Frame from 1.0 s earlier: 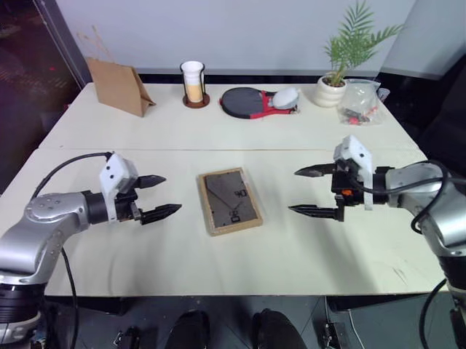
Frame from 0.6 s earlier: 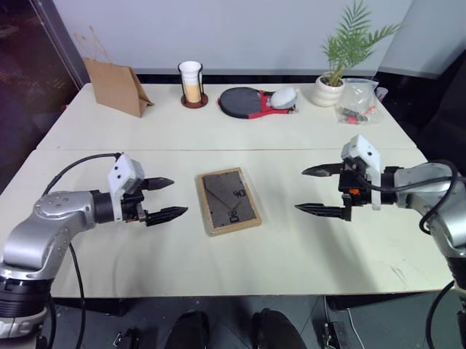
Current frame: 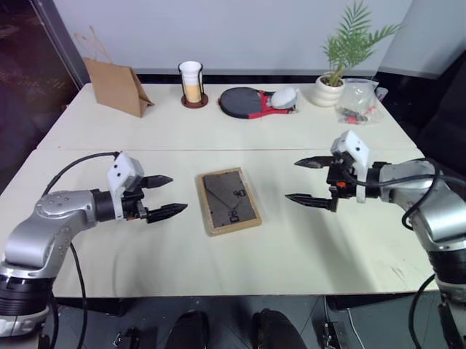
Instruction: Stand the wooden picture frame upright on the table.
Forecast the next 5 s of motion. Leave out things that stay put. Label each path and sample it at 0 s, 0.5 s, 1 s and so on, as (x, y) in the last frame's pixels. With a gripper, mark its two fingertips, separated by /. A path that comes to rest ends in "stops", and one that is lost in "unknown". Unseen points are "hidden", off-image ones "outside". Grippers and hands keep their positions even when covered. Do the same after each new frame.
wooden picture frame: (229, 201) (229, 201) (229, 201) (222, 207) (217, 210) (217, 210) (216, 210) (210, 210) (219, 198) (227, 188) (227, 186)
left gripper: (173, 179)/(188, 205) (184, 187)/(186, 190) (199, 208)/(201, 209) (195, 219)/(197, 221) (183, 223)/(185, 225) (195, 214)/(199, 212) (197, 223)/(205, 218) (195, 224)/(202, 221) (202, 217)/(207, 212) (208, 209)/(213, 205) (209, 208)/(214, 204)
right gripper: (293, 164)/(284, 196) (282, 172)/(280, 175) (265, 197)/(264, 199) (250, 217)/(249, 220) (248, 225)/(247, 228) (256, 217)/(255, 220) (245, 216)/(244, 218) (238, 220)/(237, 222) (262, 203)/(261, 205) (272, 147)/(263, 170) (250, 140)/(237, 173)

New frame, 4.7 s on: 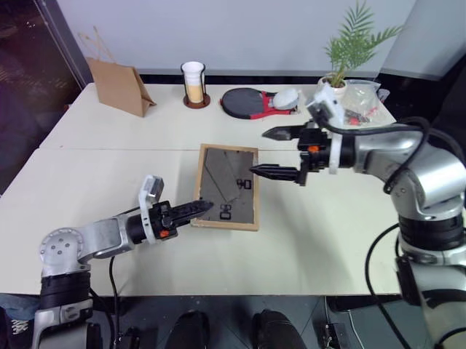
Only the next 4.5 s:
wooden picture frame: (226, 187) (227, 186) (228, 186) (226, 182) (224, 178) (225, 177) (226, 178) (225, 181) (223, 183) (221, 185)
left gripper: (208, 208)/(214, 204) (209, 208)/(215, 204) (209, 208)/(215, 204) (208, 204)/(214, 200) (207, 201)/(213, 196) (207, 200)/(213, 196) (207, 201)/(213, 197) (196, 197)/(205, 198) (177, 188)/(190, 198) (159, 180)/(175, 198)
right gripper: (261, 135)/(248, 169) (243, 144)/(229, 177) (224, 153)/(211, 184) (225, 152)/(212, 181) (248, 139)/(240, 170) (259, 136)/(259, 163) (236, 153)/(238, 162) (230, 167)/(231, 173) (230, 183)/(229, 190) (229, 199)/(226, 207)

